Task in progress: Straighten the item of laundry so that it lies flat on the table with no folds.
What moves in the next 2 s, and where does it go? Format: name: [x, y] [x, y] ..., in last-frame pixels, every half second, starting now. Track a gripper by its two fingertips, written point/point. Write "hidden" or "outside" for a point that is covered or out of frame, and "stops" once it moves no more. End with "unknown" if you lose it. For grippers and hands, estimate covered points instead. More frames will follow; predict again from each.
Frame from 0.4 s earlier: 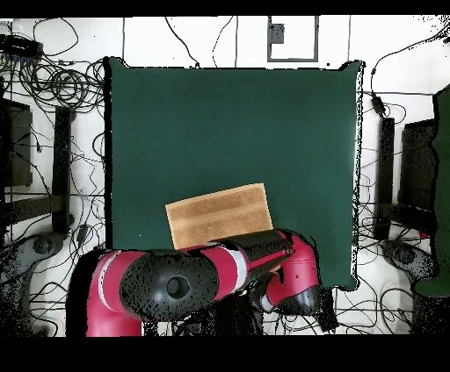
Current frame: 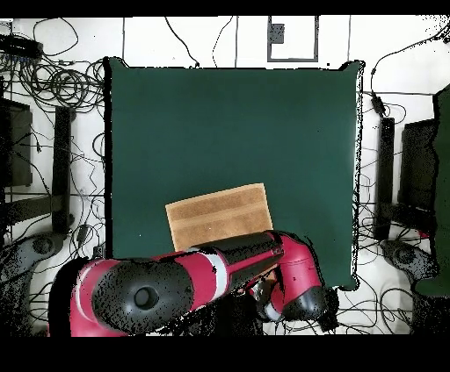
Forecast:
gripper: [243, 285]/[251, 294] [263, 297]/[272, 307] [274, 300]/[283, 309] [291, 283]/[303, 289] [300, 279]/[313, 285]

